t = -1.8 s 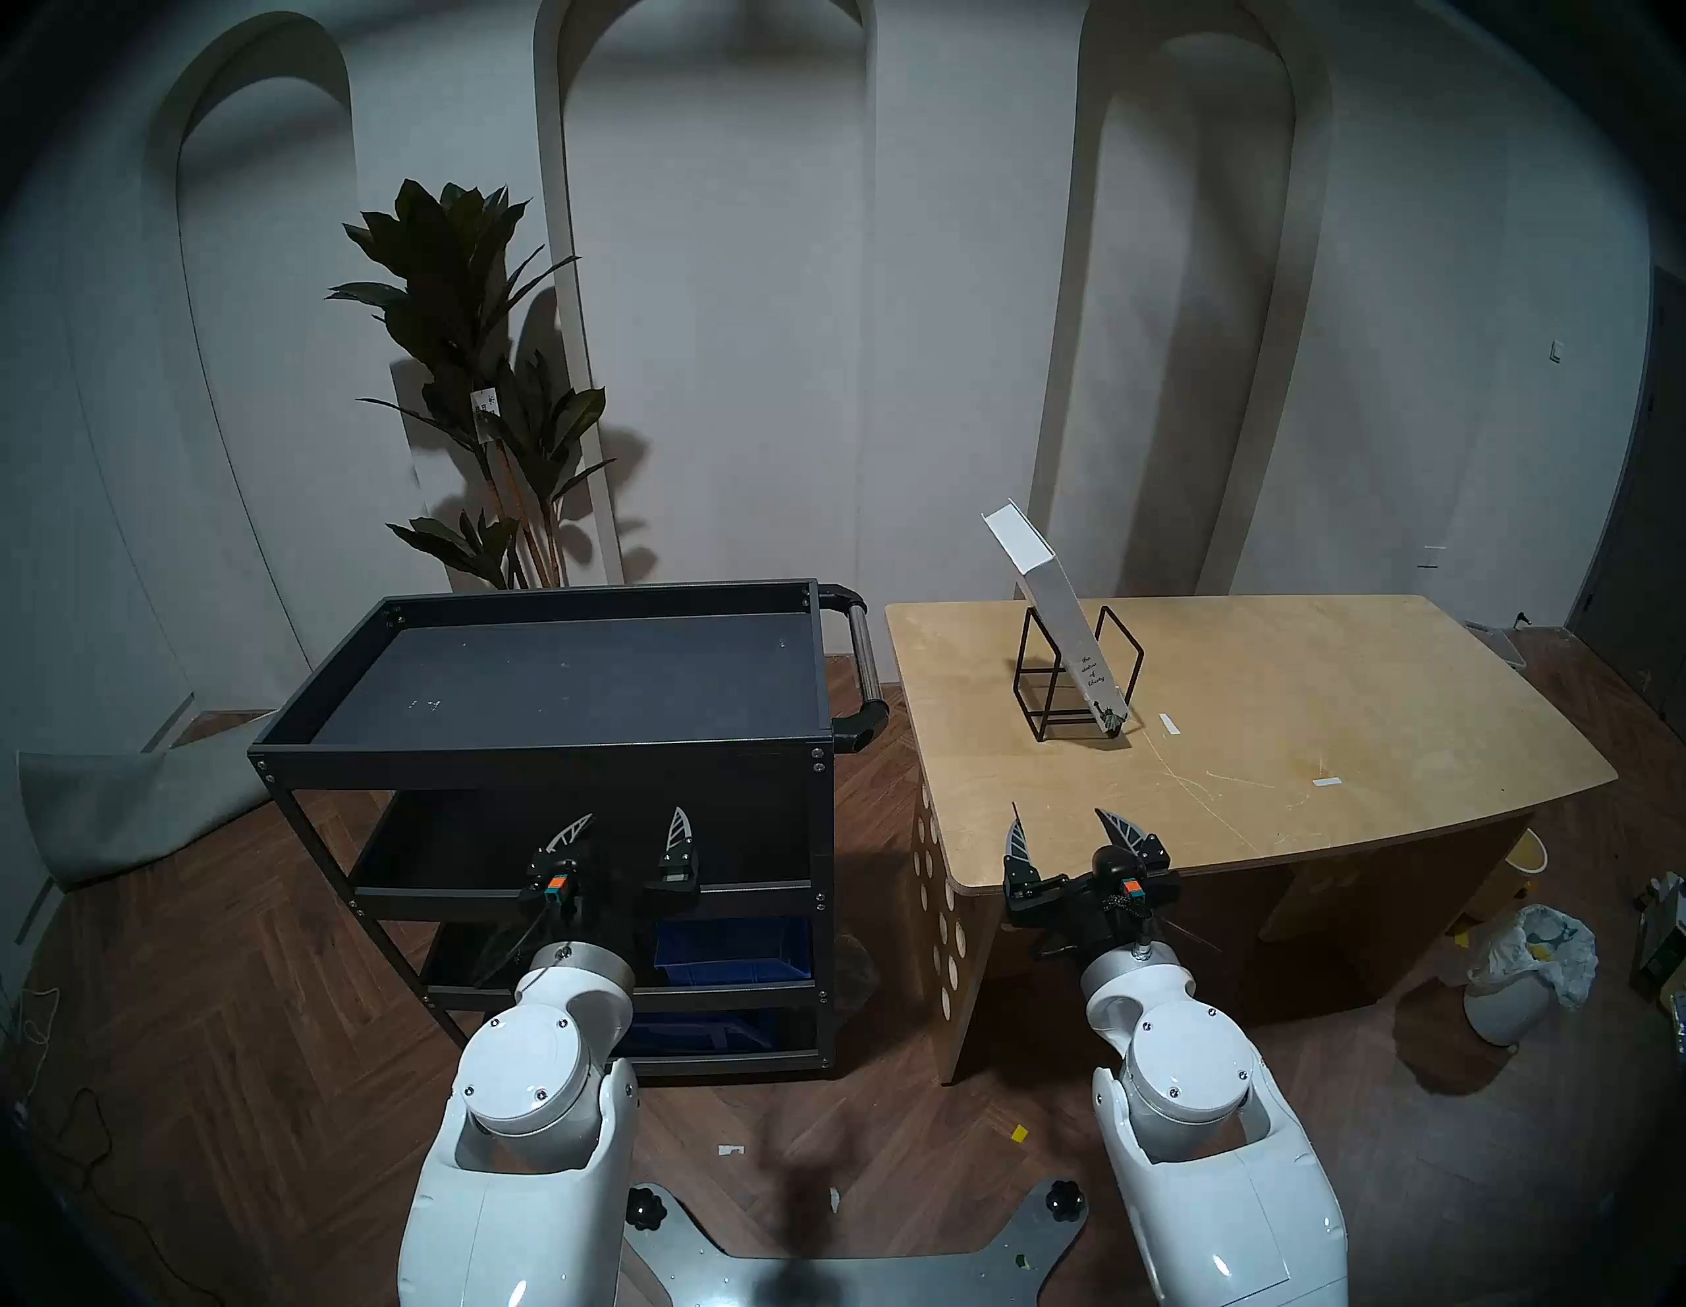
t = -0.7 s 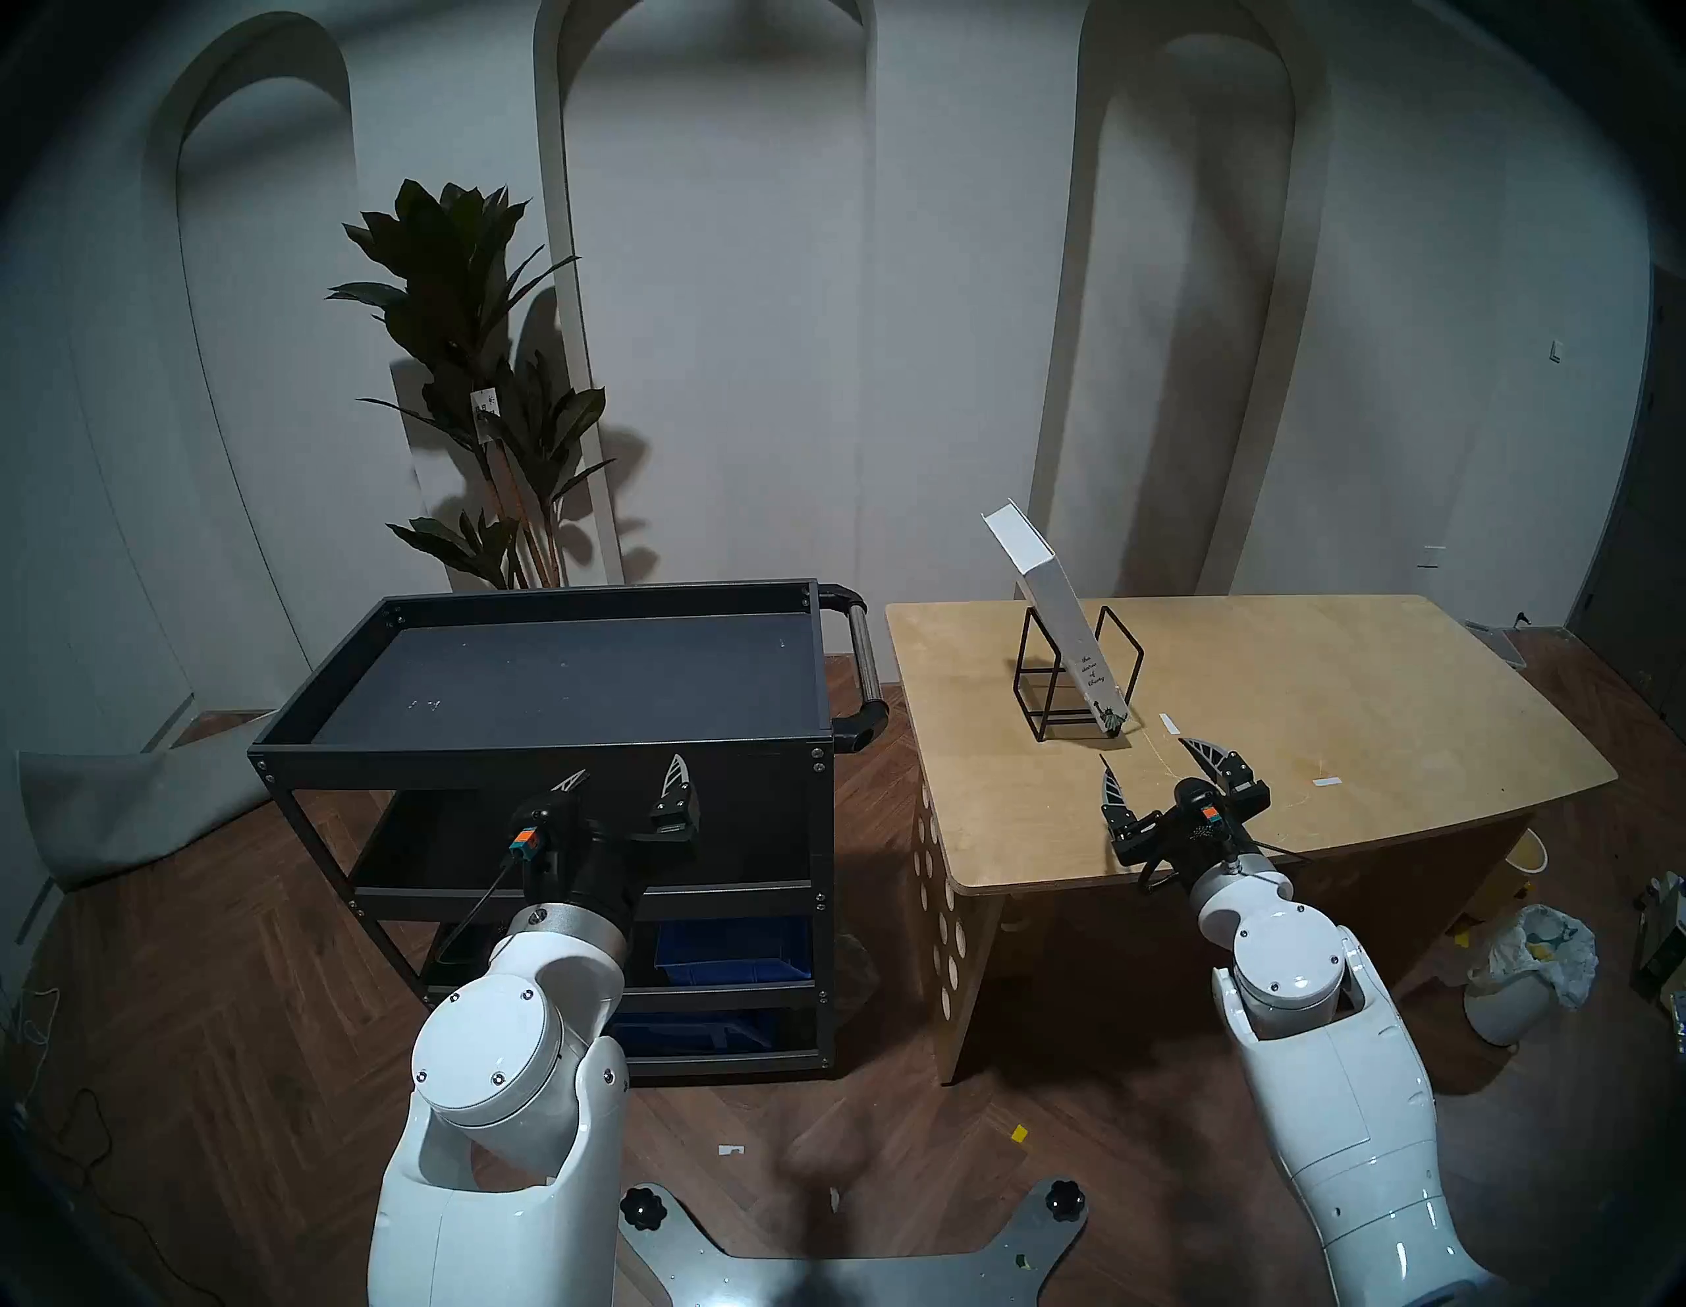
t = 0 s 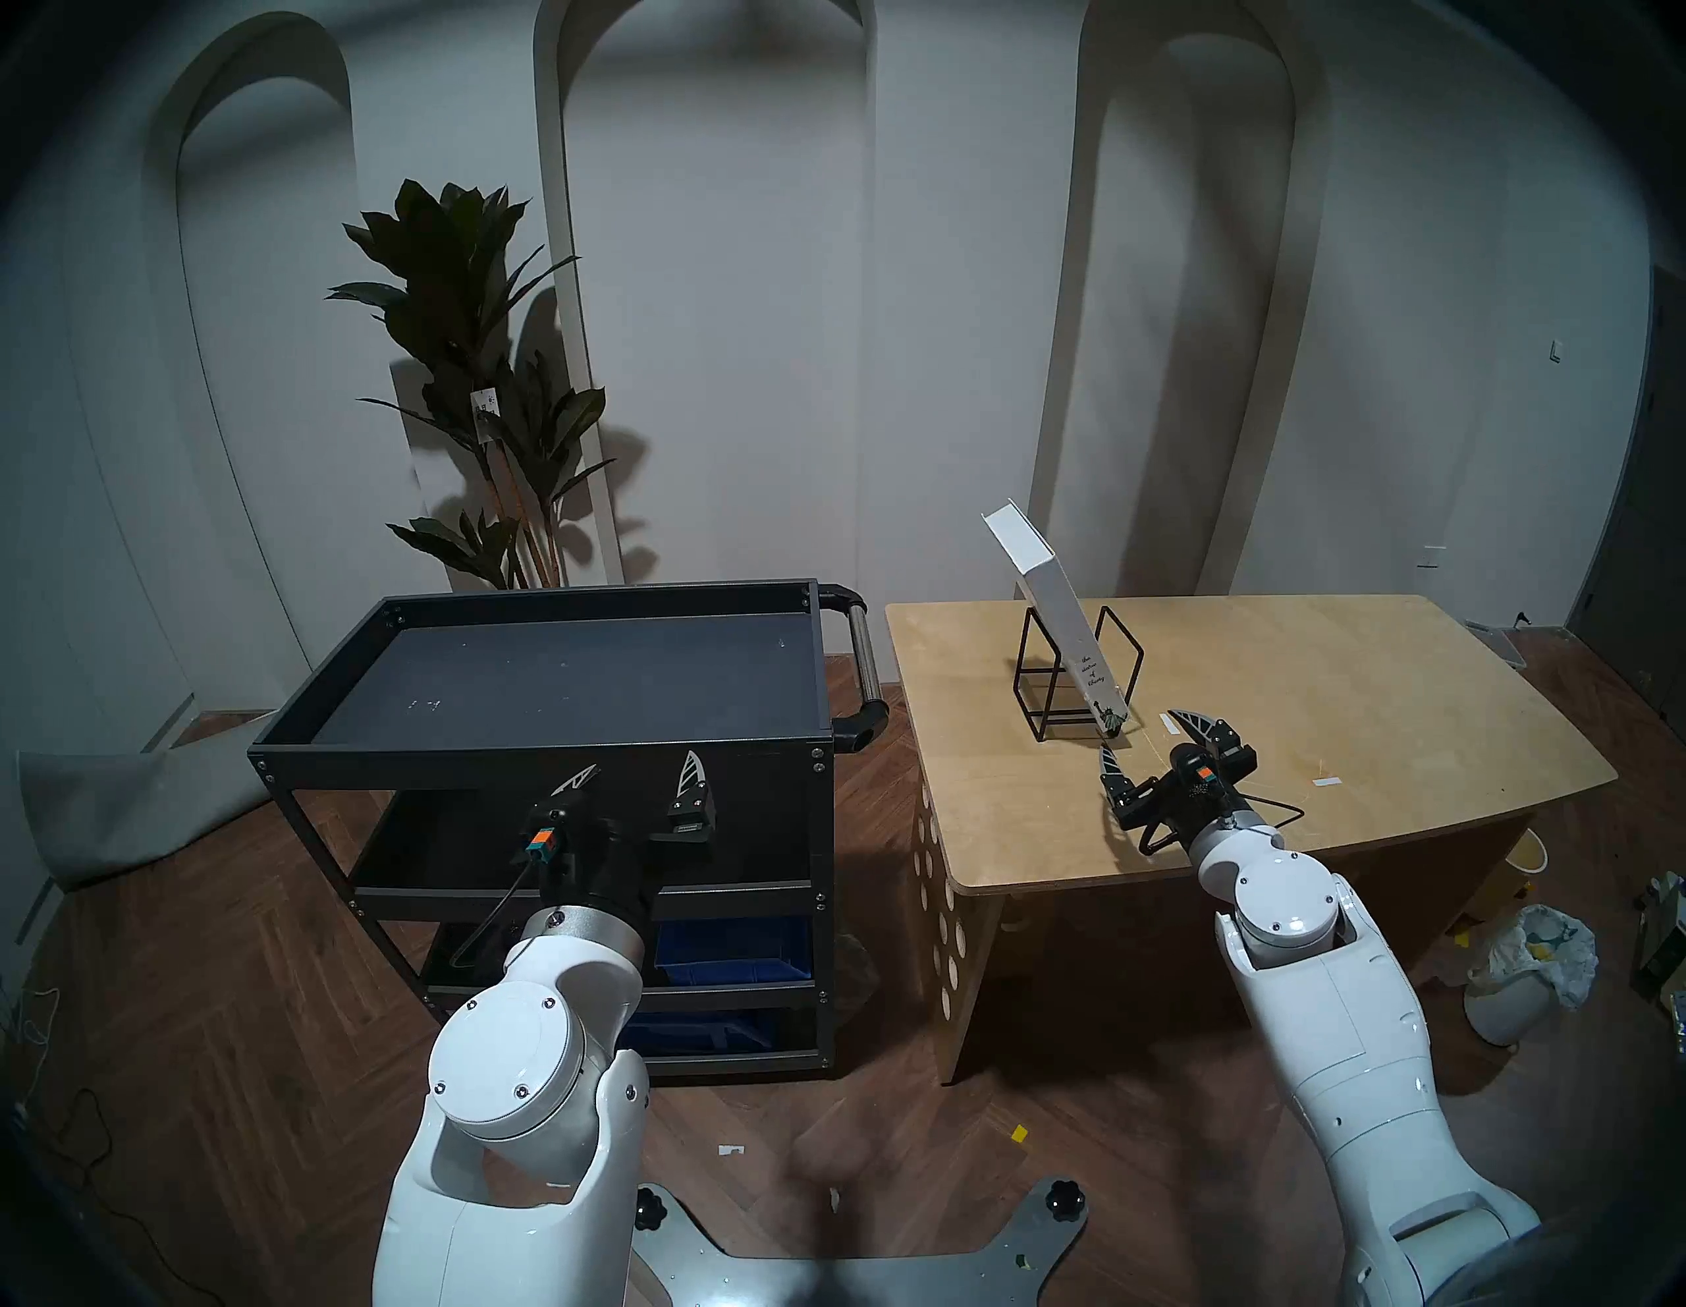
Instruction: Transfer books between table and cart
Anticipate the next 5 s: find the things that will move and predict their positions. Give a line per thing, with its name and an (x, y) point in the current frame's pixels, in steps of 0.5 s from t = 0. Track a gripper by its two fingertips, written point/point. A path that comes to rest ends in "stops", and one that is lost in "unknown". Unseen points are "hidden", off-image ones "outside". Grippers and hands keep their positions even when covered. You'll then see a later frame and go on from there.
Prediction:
white book: (1059, 619) (1059, 619) (1059, 619) (1059, 619) (1059, 619) (1059, 619) (1054, 617) (1053, 605) (1063, 573) (1069, 519) (1053, 456)
robot's left gripper: (593, 770)/(682, 758) (574, 755)/(666, 739) (564, 742)/(655, 722) (562, 741)/(653, 721) (549, 747)/(641, 725) (550, 750)/(642, 727) (552, 750)/(645, 728) (556, 750)/(649, 728) (566, 749)/(659, 728) (566, 743)/(657, 721) (544, 725)/(636, 700)
robot's right gripper: (1157, 709)/(1093, 740) (1135, 693)/(1075, 725) (1123, 684)/(1067, 717) (1115, 668)/(1061, 704) (1097, 661)/(1048, 700) (1094, 653)/(1046, 692) (1084, 661)/(1061, 681) (1084, 661)/(1065, 676) (1098, 638)/(1078, 652) (1093, 601)/(1071, 614) (1091, 520)/(1067, 532)

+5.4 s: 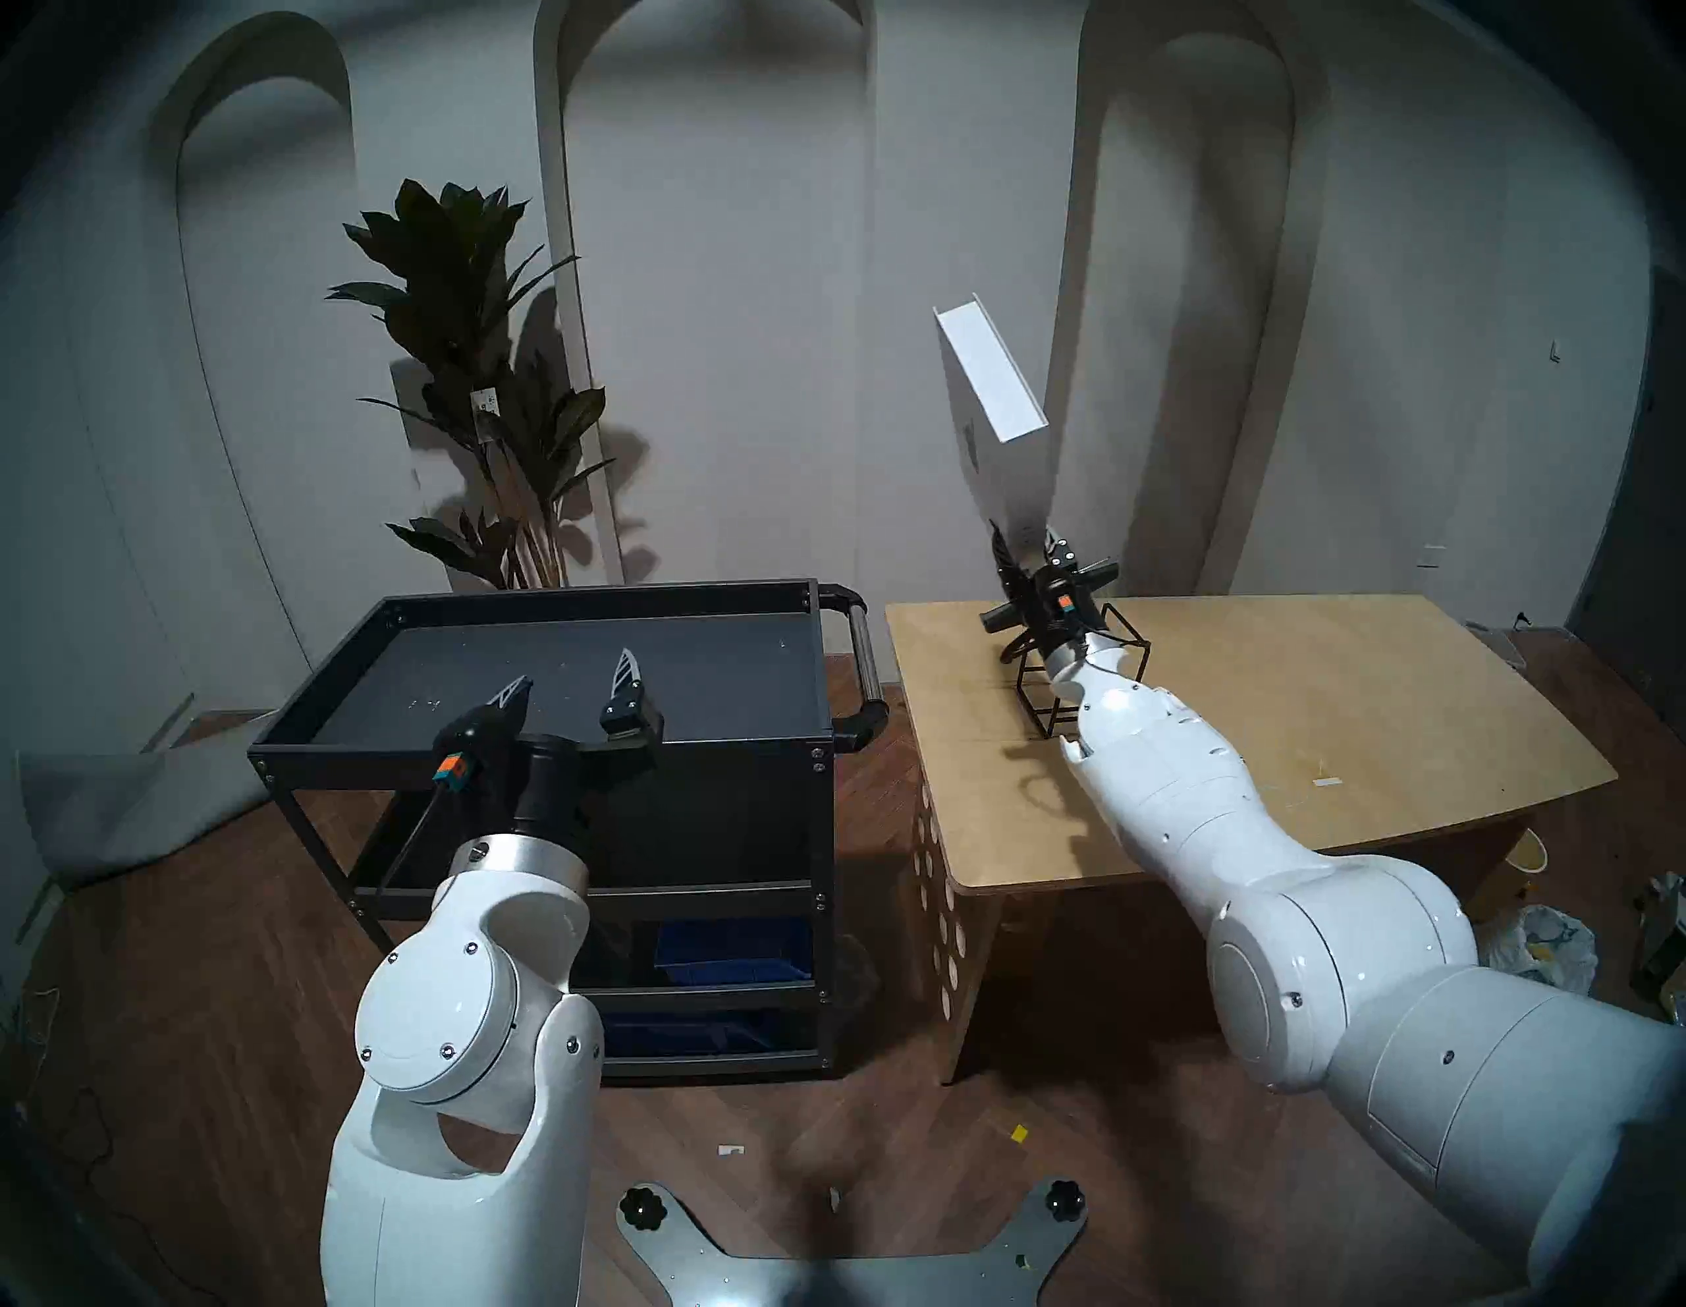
white book: (996, 435) (909, 443) (875, 451) (823, 463) (784, 485) (765, 498) (749, 505) (732, 504) (732, 511) (744, 520) (754, 515)
robot's left gripper: (522, 682)/(617, 657) (489, 612)/(591, 589) (498, 547)/(605, 530) (554, 528)/(657, 524) (582, 504)/(681, 512) (638, 480)/(733, 502) (679, 481)/(767, 511) (673, 475)/(756, 503) (656, 457)/(738, 477) (657, 449)/(738, 463) (679, 441)/(757, 451)
robot's right gripper: (1013, 516)/(989, 528) (917, 535)/(893, 545) (863, 545)/(838, 549) (803, 561)/(777, 562) (762, 589)/(736, 589) (752, 605)/(726, 605) (741, 611)/(715, 612) (732, 609)/(706, 613) (736, 614)/(710, 617) (753, 626)/(727, 629) (762, 614)/(736, 616)

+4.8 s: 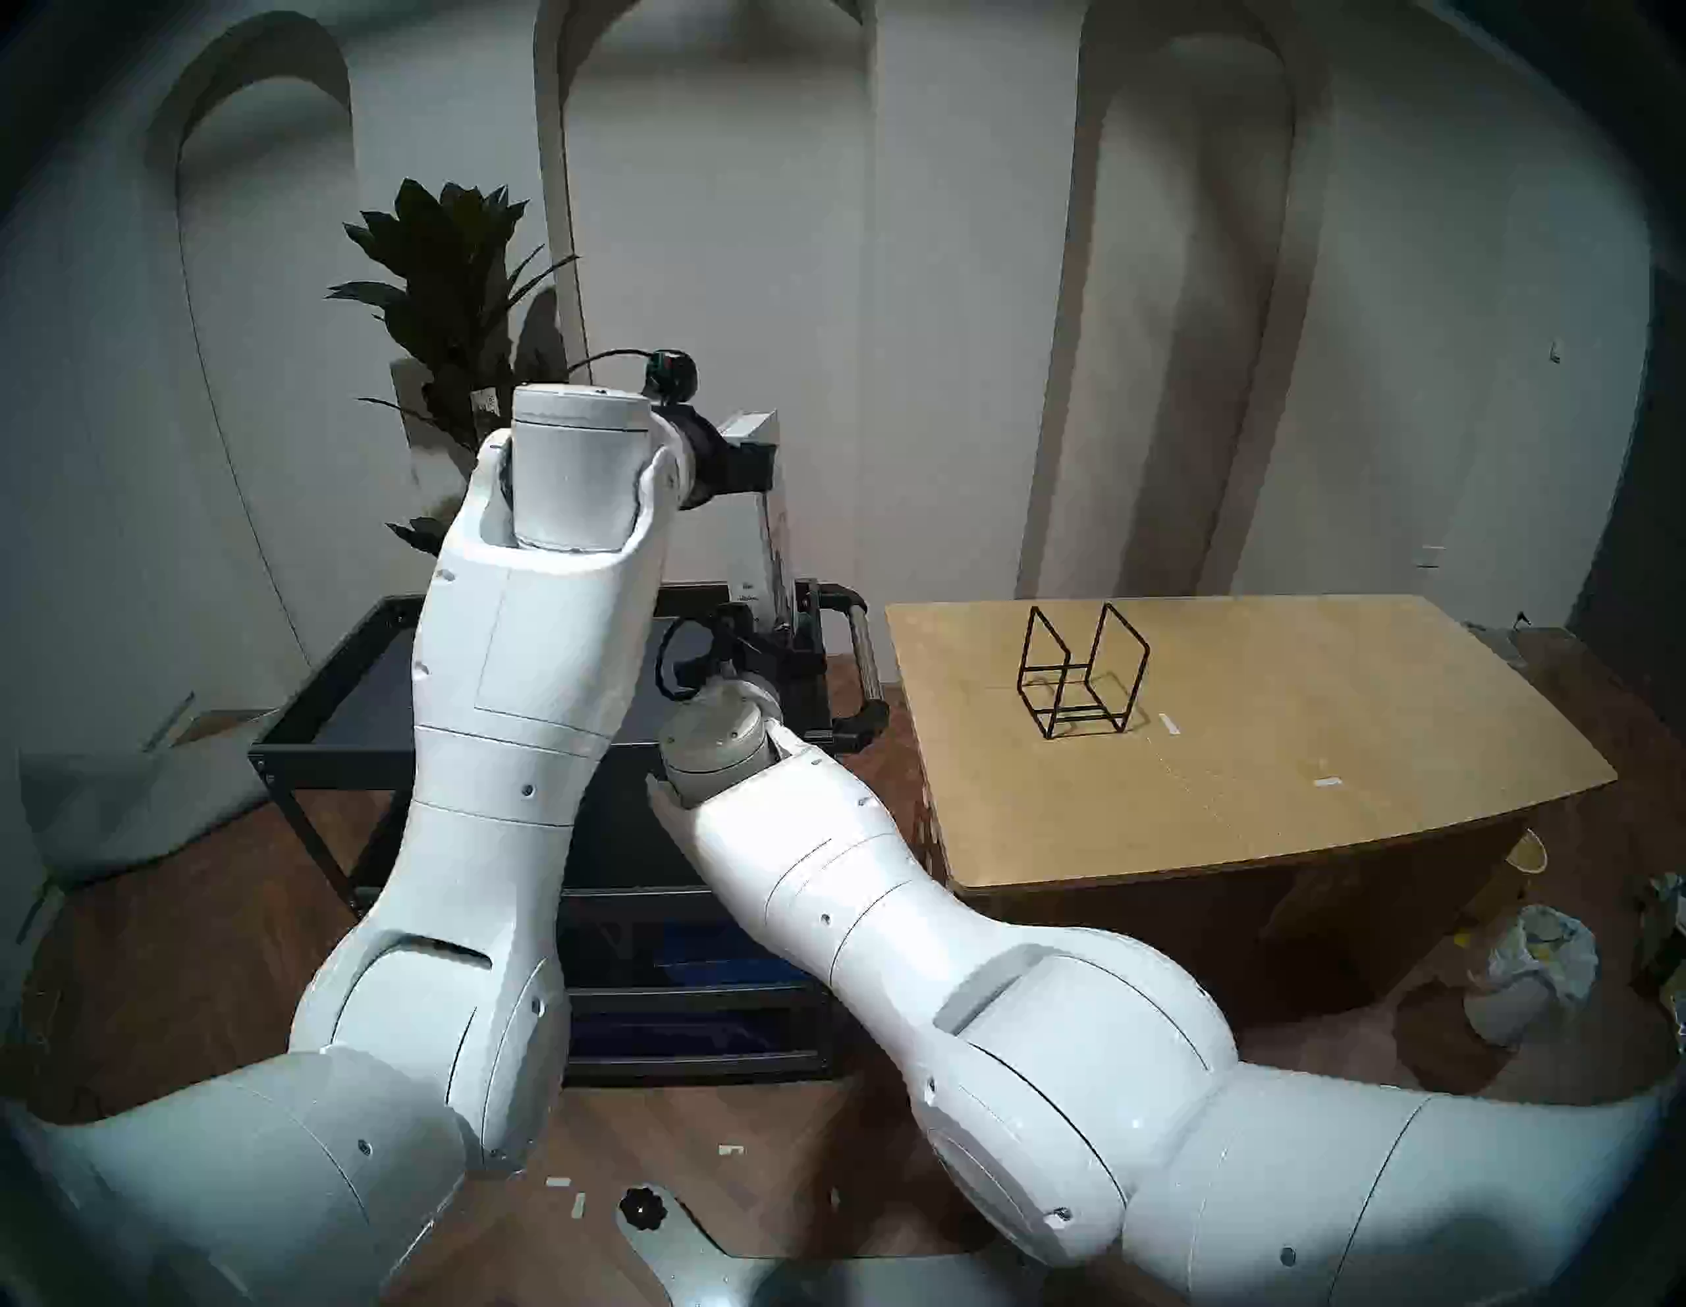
white book: (753, 522) (756, 506) (748, 500) (740, 494) (732, 494) (724, 503) (733, 506) (735, 512) (731, 524) (730, 541) (732, 551)
robot's left gripper: (668, 447)/(747, 458) (692, 438)/(755, 446) (726, 431)/(763, 435) (713, 408)/(748, 411) (701, 400)/(736, 401) (695, 407)/(729, 408) (704, 412)/(738, 412) (705, 416)/(739, 415) (696, 424)/(730, 423) (688, 447)/(721, 444) (686, 463)/(719, 460)
robot's right gripper: (761, 624)/(734, 626) (766, 603)/(739, 604) (772, 598)/(746, 599) (793, 579)/(719, 580) (727, 590)/(650, 594) (722, 599)/(641, 599) (778, 579)/(697, 568) (840, 560)/(757, 539) (1010, 525)/(930, 492) (1241, 482)/(1162, 441) (1406, 482)/(1329, 440)

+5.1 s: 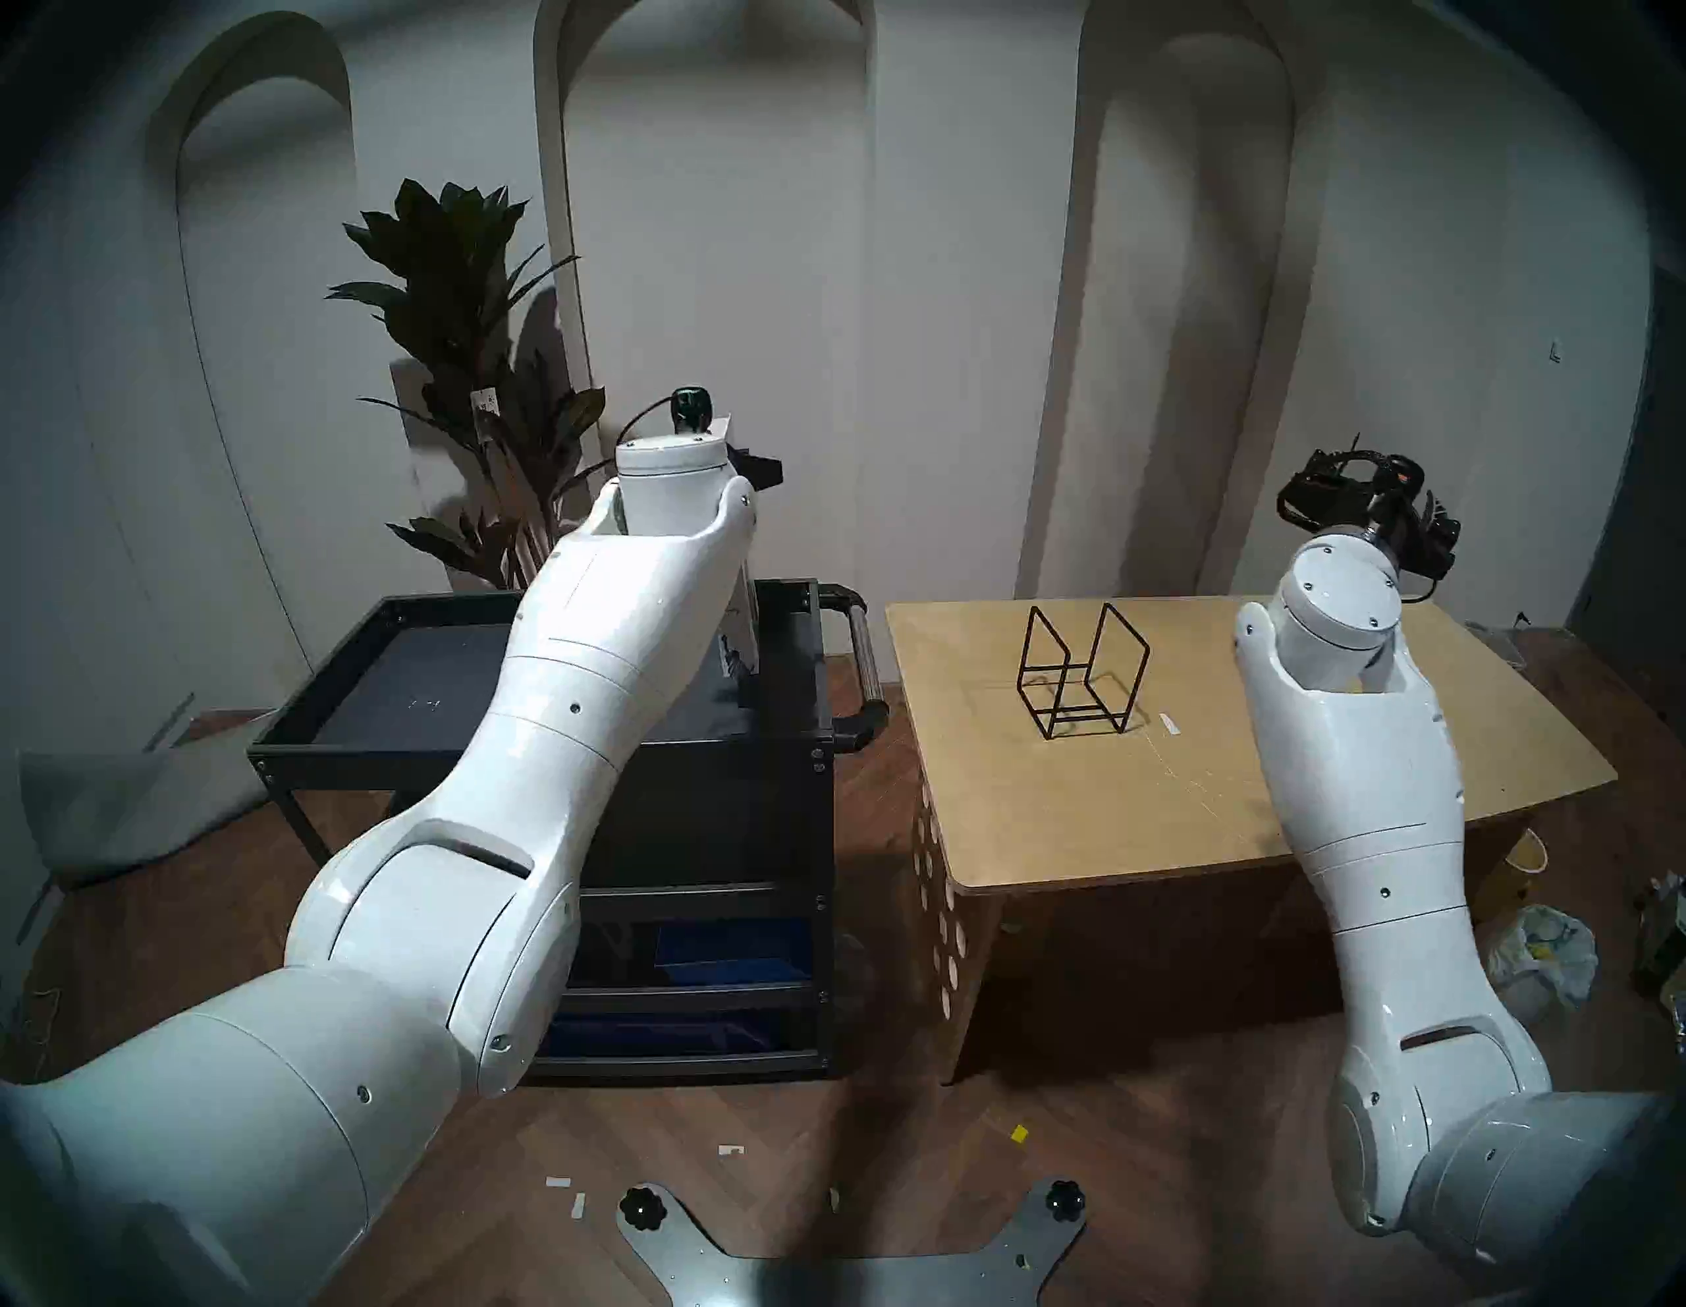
robot's left gripper: (687, 462)/(721, 460) (702, 480)/(735, 478) (695, 488)/(729, 488) (699, 494)/(731, 495) (710, 495)/(742, 498) (702, 502)/(734, 504) (683, 516)/(742, 519) (675, 506)/(741, 510) (677, 525)/(744, 524) (687, 522)/(755, 523) (642, 527)/(713, 527)
robot's right gripper: (1417, 485)/(1341, 446) (1394, 504)/(1317, 479) (1329, 525)/(1256, 513) (1299, 536)/(1231, 533) (1297, 536)/(1233, 537) (1296, 531)/(1231, 533) (1294, 524)/(1229, 527) (1291, 524)/(1226, 526) (1282, 521)/(1216, 523) (1273, 521)/(1208, 523) (1223, 544)/(1161, 547)

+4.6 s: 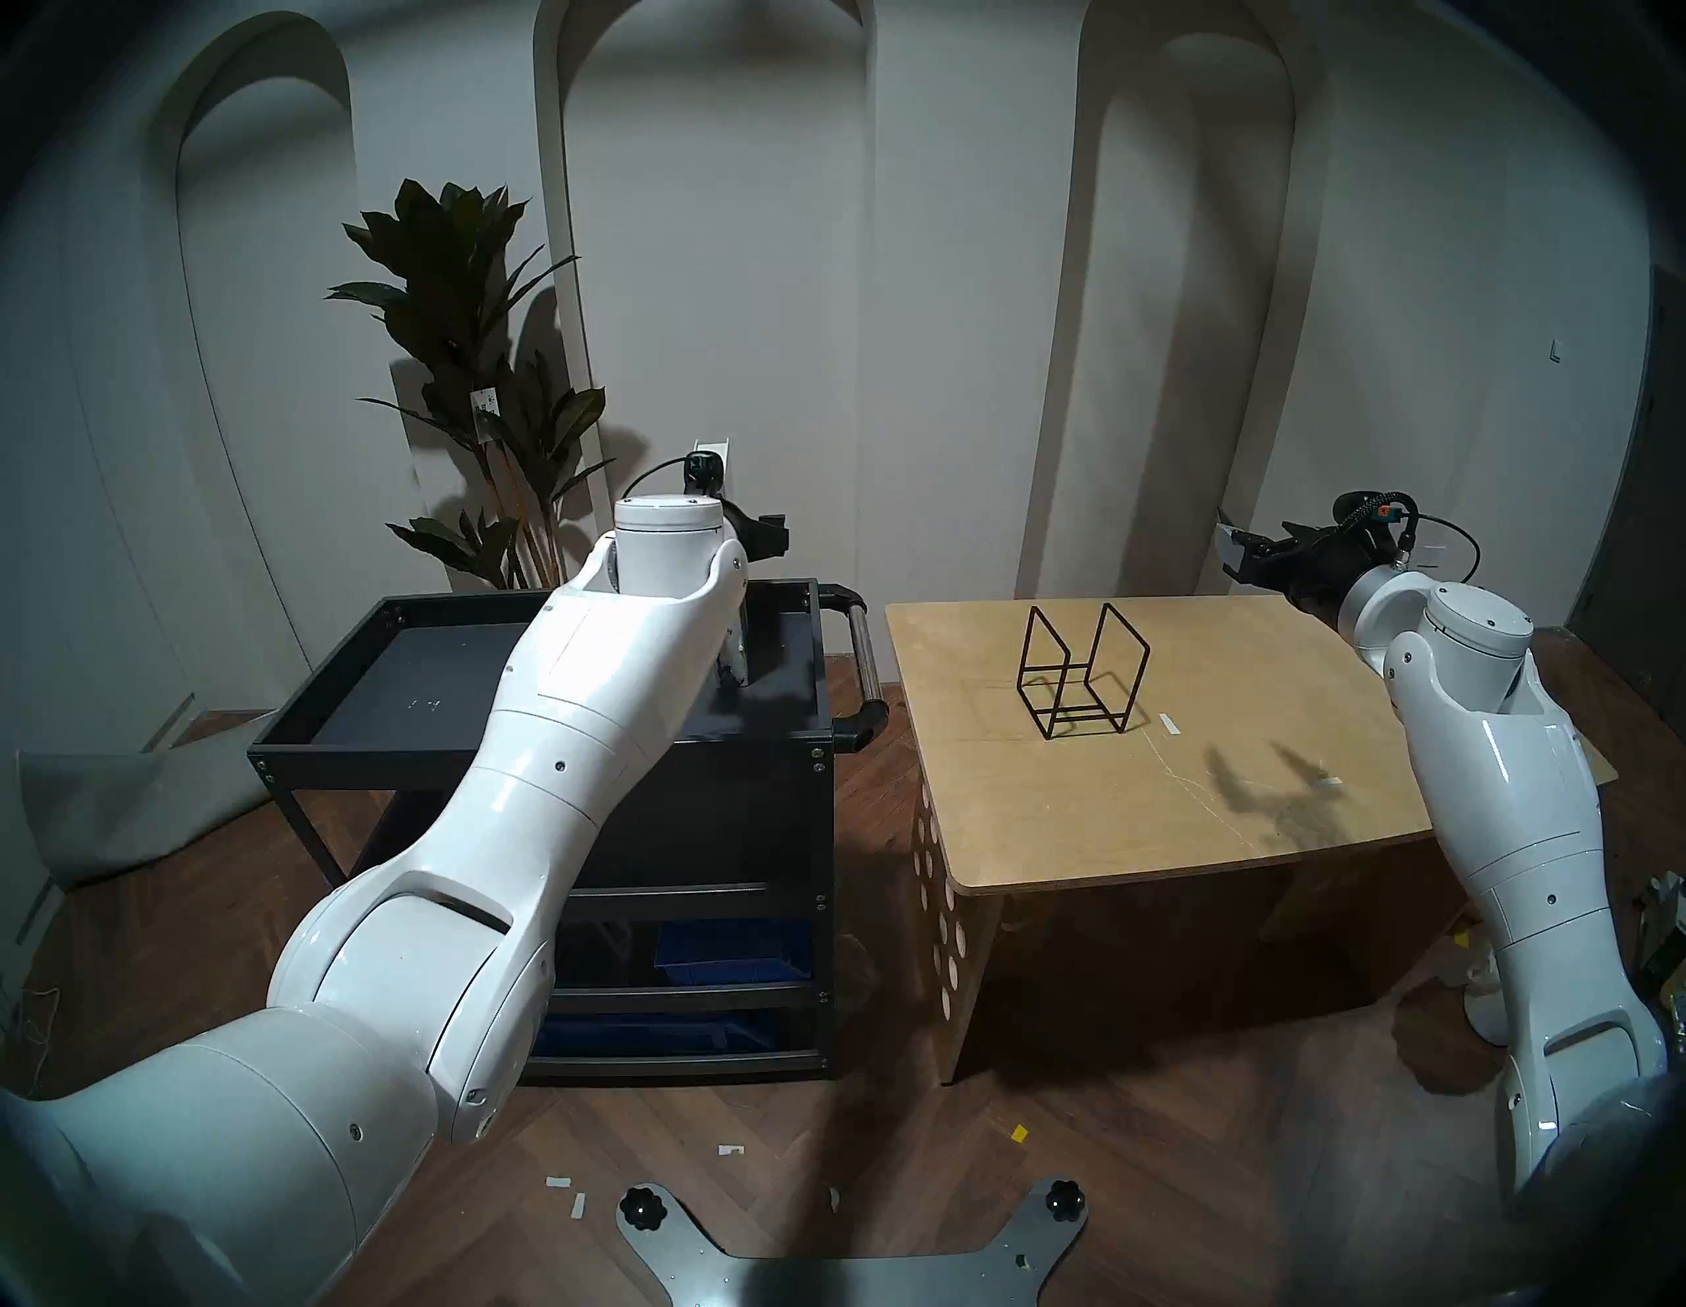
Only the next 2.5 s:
robot's left gripper: (686, 523)/(754, 524) (632, 529)/(703, 529) (576, 535)/(652, 532) (541, 553)/(619, 548) (507, 546)/(587, 539) (537, 597)/(610, 596)
robot's right gripper: (1271, 521)/(1206, 523) (1213, 549)/(1151, 552) (1150, 575)/(1091, 577) (1123, 574)/(1063, 571) (1118, 564)/(1055, 554) (1125, 570)/(1059, 556)

